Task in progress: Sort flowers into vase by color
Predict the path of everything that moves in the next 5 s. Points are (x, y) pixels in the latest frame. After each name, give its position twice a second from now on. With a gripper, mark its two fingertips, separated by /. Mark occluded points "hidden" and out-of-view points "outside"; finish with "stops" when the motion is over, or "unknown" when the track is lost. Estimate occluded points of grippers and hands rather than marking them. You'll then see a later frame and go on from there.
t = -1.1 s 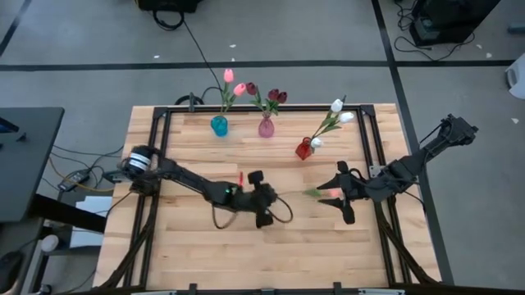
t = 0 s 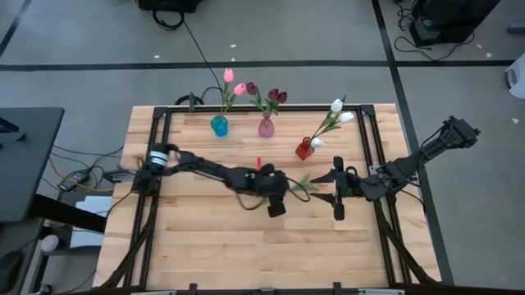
pink tulip with green stem: (292, 189) (292, 189) (293, 190) (289, 187) (269, 168) (245, 136) (227, 108) (221, 93) (221, 87) (223, 88) (225, 96)
robot's left gripper: (283, 186)/(285, 194) (289, 181)/(291, 189) (289, 189)/(289, 190) (283, 191)/(283, 191) (262, 171)/(262, 171) (242, 142)/(242, 142) (223, 114)/(223, 114) (216, 97)/(216, 97) (222, 93)/(222, 93) (220, 89)/(220, 89) (226, 99)/(226, 99)

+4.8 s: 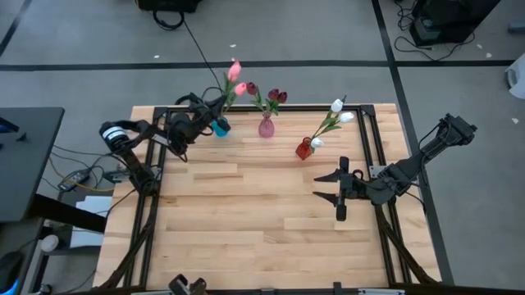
pink tulip with green stem: (227, 91) (221, 103) stops
robot's left gripper: (226, 96)/(226, 96) (219, 107)/(221, 108) (215, 111)/(224, 120) (217, 129)/(223, 138) (209, 139)/(213, 148) (205, 149)/(208, 156) (198, 160)/(200, 165) (198, 189)/(198, 191) (194, 193)/(194, 194) stops
robot's right gripper: (314, 192)/(315, 180) (313, 192)/(315, 180) (313, 189)/(314, 177) (325, 176)/(327, 164) (324, 173)/(325, 165) (323, 167)/(323, 161) (329, 160)/(329, 153) (329, 153)/(330, 148) stops

